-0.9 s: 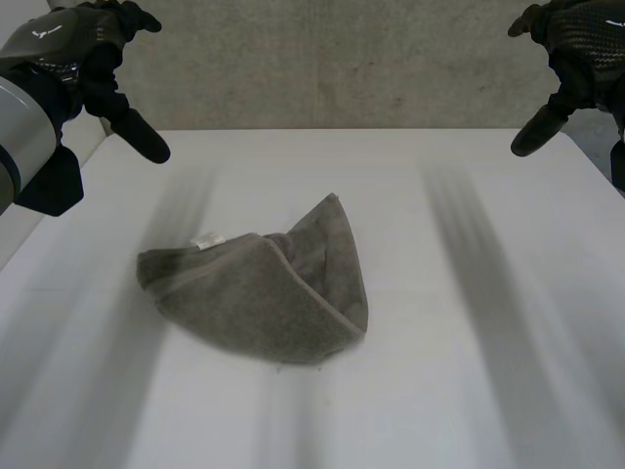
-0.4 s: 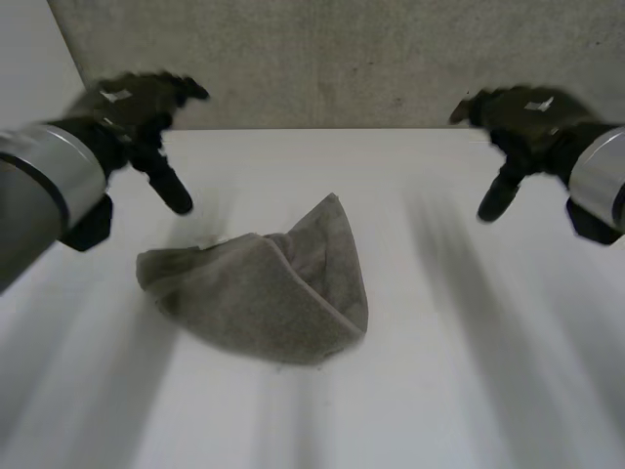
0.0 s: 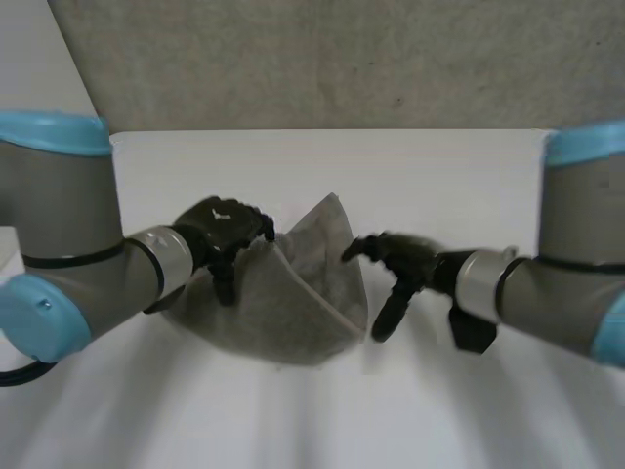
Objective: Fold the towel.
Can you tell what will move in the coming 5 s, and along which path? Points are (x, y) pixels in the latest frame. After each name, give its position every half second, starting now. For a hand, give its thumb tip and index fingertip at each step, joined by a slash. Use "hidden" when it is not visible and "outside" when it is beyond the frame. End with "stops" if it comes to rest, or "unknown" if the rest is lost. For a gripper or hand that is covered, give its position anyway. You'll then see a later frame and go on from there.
grey towel: (268, 288) (273, 285) (344, 88) (337, 234) (336, 260) (335, 255) (332, 247) (337, 259) (342, 279) (343, 287) (346, 288)
left hand: (228, 301)/(270, 237) (240, 278)/(256, 256) outside (204, 312)/(221, 287) (202, 266)/(217, 243) (200, 234)/(214, 211) (194, 231)/(207, 208) (199, 247)/(212, 225) (192, 254)/(205, 234) (183, 254)/(197, 234) (183, 257)/(197, 238)
right hand: (379, 336)/(344, 258) (335, 323)/(323, 298) outside (383, 330)/(348, 293) (403, 347)/(372, 289) (411, 338)/(386, 273) (432, 261)/(415, 224) (452, 245)/(426, 225) (460, 296)/(436, 271) (447, 334)/(433, 289) (427, 353)/(416, 283)

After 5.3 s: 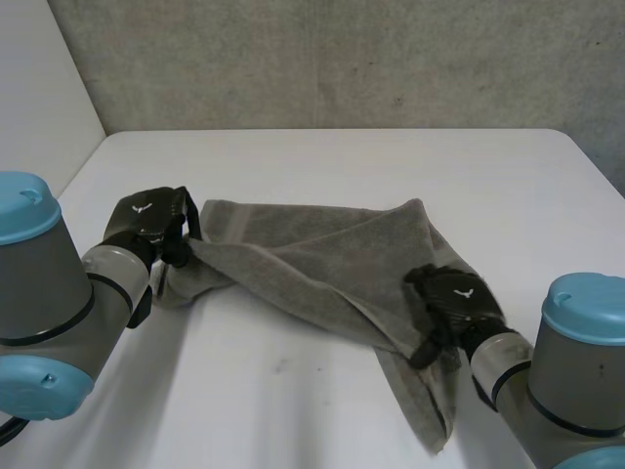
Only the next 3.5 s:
grey towel: (348, 288) (326, 276) (288, 276) (279, 266) (306, 268) (322, 210) (327, 126) (339, 231)
left hand: (183, 258)/(196, 239) (177, 236)/(191, 216) (164, 176)/(179, 154) (164, 160)/(178, 140) (164, 207)/(178, 188) (157, 194)/(170, 175) (146, 146)/(158, 129) (163, 251)/(175, 234)
right hand: (416, 362)/(407, 279) (447, 336)/(426, 290) (422, 328)/(383, 236) (379, 368)/(361, 312) (455, 292)/(435, 258) (479, 220)/(457, 191) (469, 161)/(448, 134) (470, 295)/(441, 244)

